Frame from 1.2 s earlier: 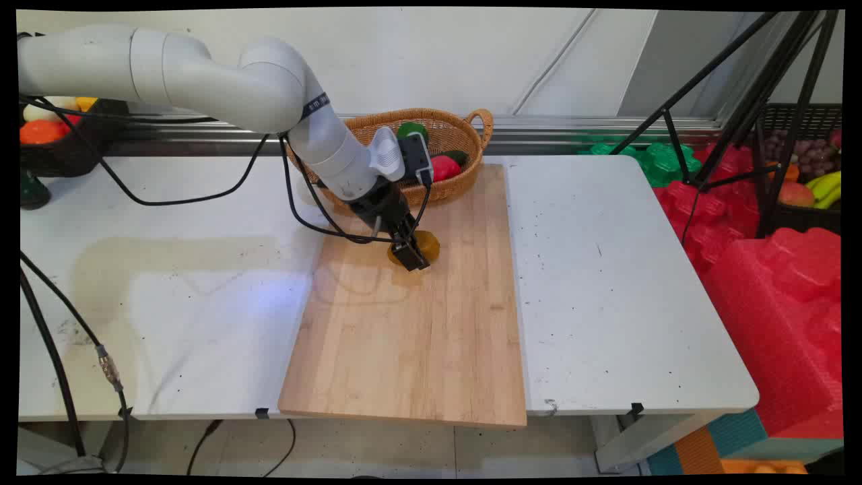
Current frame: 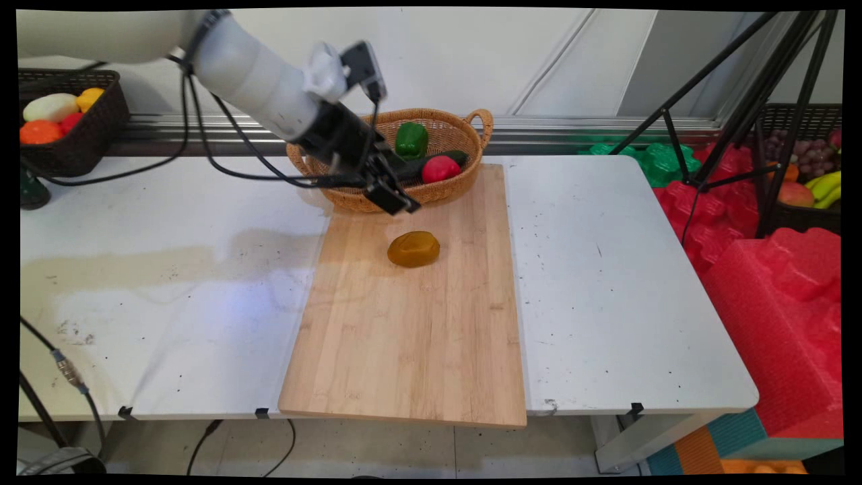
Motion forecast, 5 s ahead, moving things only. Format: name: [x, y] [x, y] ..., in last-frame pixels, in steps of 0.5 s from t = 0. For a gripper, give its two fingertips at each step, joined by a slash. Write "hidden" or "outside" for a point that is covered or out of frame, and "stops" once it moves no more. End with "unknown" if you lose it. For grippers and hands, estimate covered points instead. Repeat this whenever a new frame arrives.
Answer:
long dark green cucumber: [395, 172] [395, 172] [395, 172] [395, 172] [395, 172] [395, 172] [395, 172] [395, 172] [396, 167] [396, 141] [393, 130]
black robot gripper: [396, 212]/[416, 206] [362, 176]/[381, 169] [351, 151]/[368, 145] [348, 130]/[364, 126] [373, 134]/[384, 130] [397, 155]/[402, 147] [404, 176]/[405, 161] [403, 180]/[404, 164] [401, 172]/[403, 160] [400, 151]/[402, 139] [393, 144]/[399, 132]

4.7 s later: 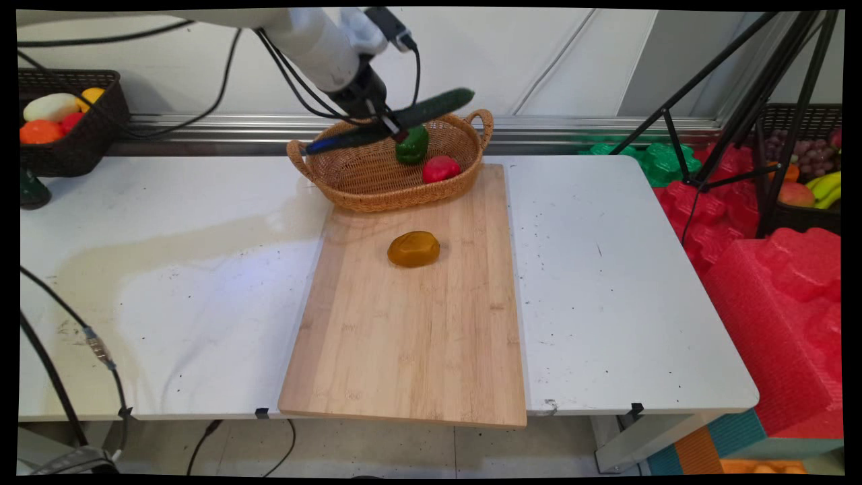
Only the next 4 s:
long dark green cucumber: [395, 124] [392, 135] [386, 171] [380, 218] [386, 253] [396, 278] [406, 295] [411, 308] [407, 309]
black robot gripper: [399, 137]/[401, 125] [389, 151]/[396, 138] [379, 191]/[392, 179] [375, 239]/[389, 226] [385, 274]/[395, 259] [398, 300]/[404, 283] [408, 317]/[411, 298] [413, 329]/[416, 310] [418, 341]/[416, 305]

